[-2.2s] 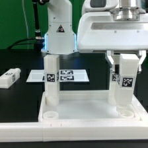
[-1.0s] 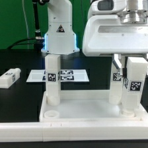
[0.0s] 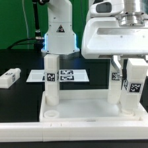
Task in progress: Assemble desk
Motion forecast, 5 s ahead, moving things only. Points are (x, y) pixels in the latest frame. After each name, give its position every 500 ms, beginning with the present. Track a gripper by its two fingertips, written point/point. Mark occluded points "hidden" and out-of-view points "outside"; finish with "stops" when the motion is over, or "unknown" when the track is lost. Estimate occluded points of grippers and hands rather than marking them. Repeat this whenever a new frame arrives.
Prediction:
gripper: (126, 78)/(141, 78) (126, 77)/(141, 77) (118, 77)/outside (118, 77)/outside (118, 77)/outside (119, 70)/outside (120, 70)/outside (117, 67)/outside (110, 69)/(143, 71) (111, 74)/(145, 76) (116, 77)/outside

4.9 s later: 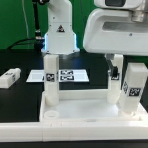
white desk leg: (133, 89) (131, 89) (130, 88) (129, 89) (131, 90) (132, 90) (132, 90) (131, 90) (131, 90) (129, 90) (129, 90)
gripper: (117, 77)/outside (125, 77)/(141, 79) (125, 76)/(139, 79) (121, 75)/(130, 79) (131, 76)/(134, 80) (124, 73)/(142, 83) (121, 75)/(147, 85) (116, 75)/outside (119, 76)/(142, 79) (124, 77)/(138, 80) (128, 77)/(135, 81)

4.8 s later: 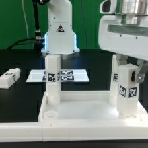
gripper: (125, 77)/(136, 80) (131, 77)/(134, 80) (128, 75)/(143, 82) (123, 75)/outside (117, 78)/outside (124, 79)/(144, 81) (127, 79)/(139, 82) (129, 79)/(134, 83) (125, 79)/(144, 85) (120, 80)/outside (115, 80)/outside

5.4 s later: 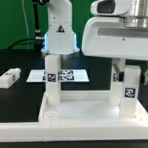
white desk leg: (130, 92) (130, 92) (129, 92) (129, 93) (130, 93) (130, 93) (130, 93) (130, 93) (129, 93) (128, 93) (127, 93)
gripper: (122, 81)/(141, 83) (122, 81)/(136, 84) (121, 81)/(127, 85) (120, 80)/(128, 86) (120, 80)/(147, 86) (112, 83)/(147, 85) (124, 83)/(146, 84) (123, 83)/(137, 85) (121, 81)/(128, 86) (124, 81)/(125, 85) (123, 80)/(122, 85)

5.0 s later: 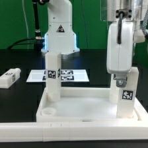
gripper: (123, 80)/(122, 85) (124, 78)/(122, 88) (103, 59)/(102, 65) (103, 61)/(103, 67) (78, 48)/(83, 50) (60, 41)/(74, 41) (40, 46)/(62, 45) (9, 49)/(34, 48) outside/(23, 57) outside/(15, 66) outside/(12, 72)

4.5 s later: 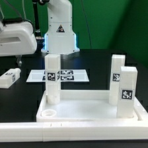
white desk leg: (9, 78) (9, 78) (9, 78) (9, 78) (10, 78) (13, 79) (13, 79) (13, 69) (12, 57) (6, 51) (4, 47)
gripper: outside/(15, 66) outside/(12, 72) outside/(12, 74) outside/(14, 75) outside/(17, 79) (3, 79)/(18, 80) (6, 79)/(14, 79) (4, 76)/(13, 76) (3, 61)/(13, 61) outside/(9, 50) outside/(2, 39)

